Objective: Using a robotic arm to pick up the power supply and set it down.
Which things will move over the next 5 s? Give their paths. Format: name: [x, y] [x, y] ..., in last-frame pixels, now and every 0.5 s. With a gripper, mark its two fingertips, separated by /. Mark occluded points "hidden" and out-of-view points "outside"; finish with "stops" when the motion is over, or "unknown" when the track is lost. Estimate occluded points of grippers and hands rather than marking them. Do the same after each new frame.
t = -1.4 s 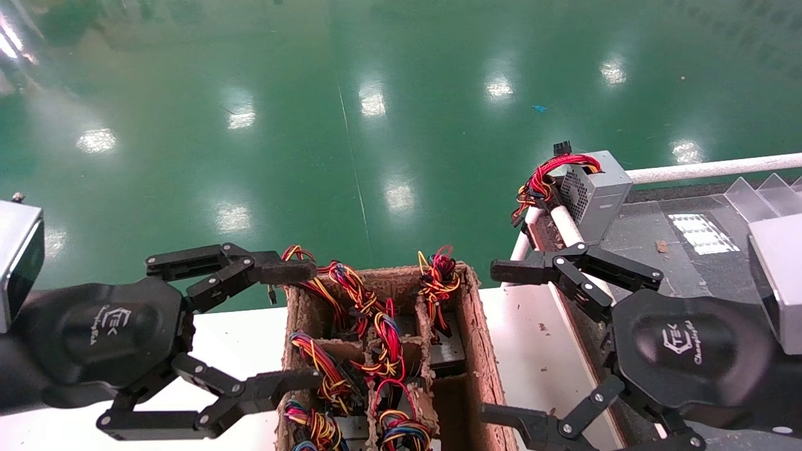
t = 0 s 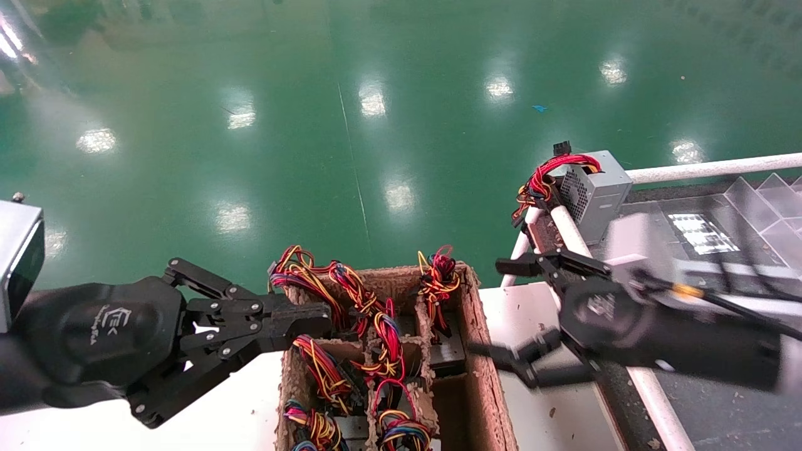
grey power supply with colored cables: [442, 338] [442, 338] [442, 338] [443, 334] [459, 281] [541, 125] [665, 148] [714, 187] [667, 201] [654, 182] [641, 177]
robot's left gripper: [331, 322]/[331, 316] [331, 331]/[330, 308] [324, 359]/[324, 285] [310, 387]/[312, 266] [303, 397]/[306, 261] stops
robot's right gripper: [468, 344]/[488, 280] [447, 302]/[472, 259] [426, 292]/[446, 263] [428, 284]/[438, 269] [449, 213]/[457, 202] outside outside [763, 77]/[779, 67] [718, 93]/[732, 83] [681, 80]/[693, 71] [651, 81]/[662, 73]

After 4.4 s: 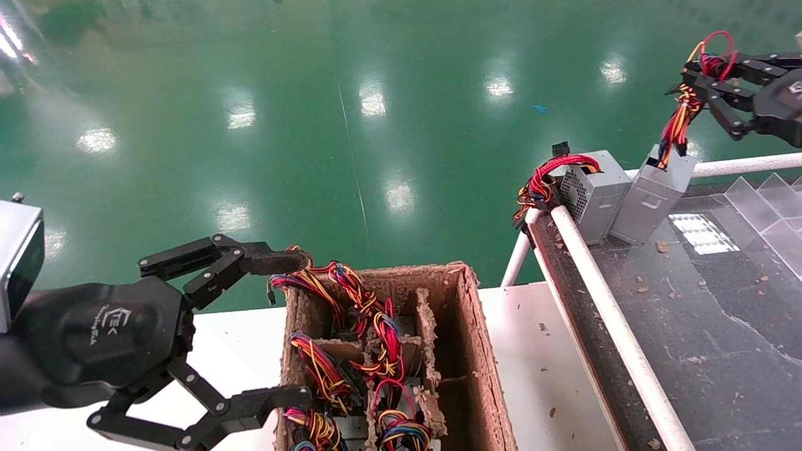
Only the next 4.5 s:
grey power supply with colored cables: [657, 183] [643, 177] [635, 179] stops
robot's right gripper: [688, 81]/[701, 72] [656, 81]/[667, 72] [645, 85]/[656, 77] [643, 106]/[660, 94] [646, 99]/[680, 76] [632, 102]/[678, 69] [592, 132]/[633, 92] [547, 191]/[578, 138] [504, 298]/[522, 220] [482, 427]/[487, 307]

